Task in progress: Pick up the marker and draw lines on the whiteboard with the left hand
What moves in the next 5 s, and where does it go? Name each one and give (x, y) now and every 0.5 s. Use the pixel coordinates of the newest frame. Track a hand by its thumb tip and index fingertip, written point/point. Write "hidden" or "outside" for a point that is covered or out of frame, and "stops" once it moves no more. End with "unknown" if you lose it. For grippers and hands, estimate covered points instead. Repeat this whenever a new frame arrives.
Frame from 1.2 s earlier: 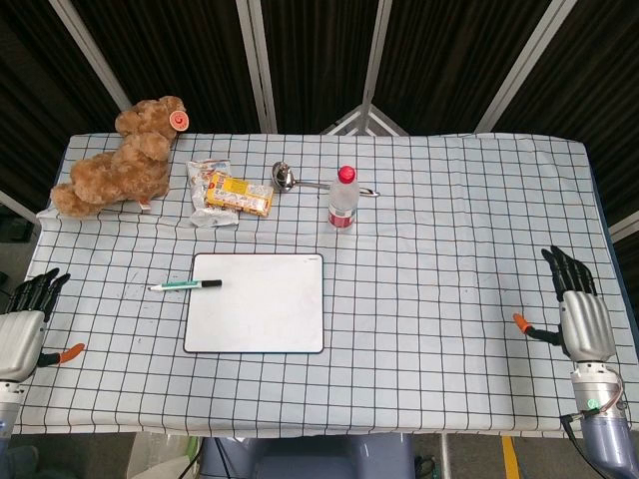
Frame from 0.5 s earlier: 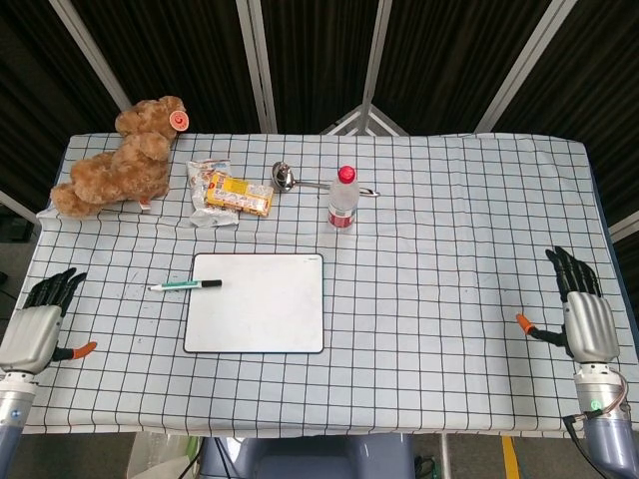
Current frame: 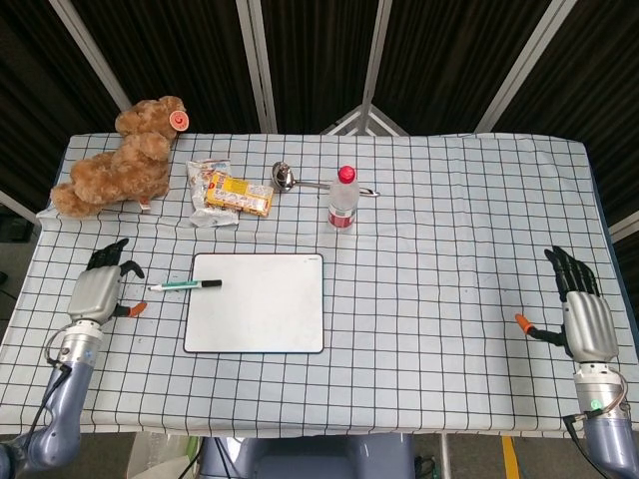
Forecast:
green and white marker with black cap: (185, 285) (185, 285) (185, 285) (194, 284) (226, 282) (263, 283) (289, 288) (290, 289) (273, 282) (240, 260) (237, 260)
left robot hand: (145, 303)/(143, 276) (175, 293)/(173, 274) (185, 291)/(185, 277) (198, 289)/(198, 278) (230, 287)/(228, 276) (266, 288)/(263, 277) (291, 293)/(289, 282) (292, 295)/(290, 284) (276, 287)/(274, 276) (242, 266)/(239, 255) (239, 265)/(235, 254)

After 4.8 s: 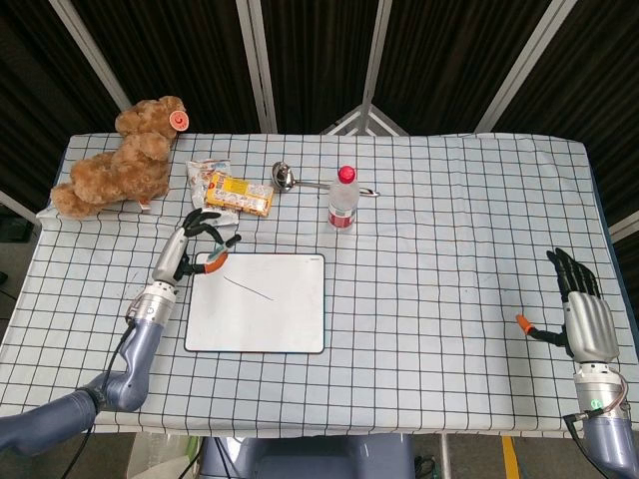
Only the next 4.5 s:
green and white marker with black cap: (224, 249) (257, 277) (266, 278) (265, 279) (258, 283) (242, 291) (230, 272) (206, 275) (191, 287) (186, 293)
left robot hand: (226, 253)/(222, 242) (260, 282)/(256, 271) (269, 283)/(266, 272) (268, 284)/(264, 274) (261, 287)/(258, 278) (245, 295)/(242, 286) (232, 278)/(228, 267) (210, 281)/(208, 270) (193, 293)/(190, 278) (184, 303)/(181, 273)

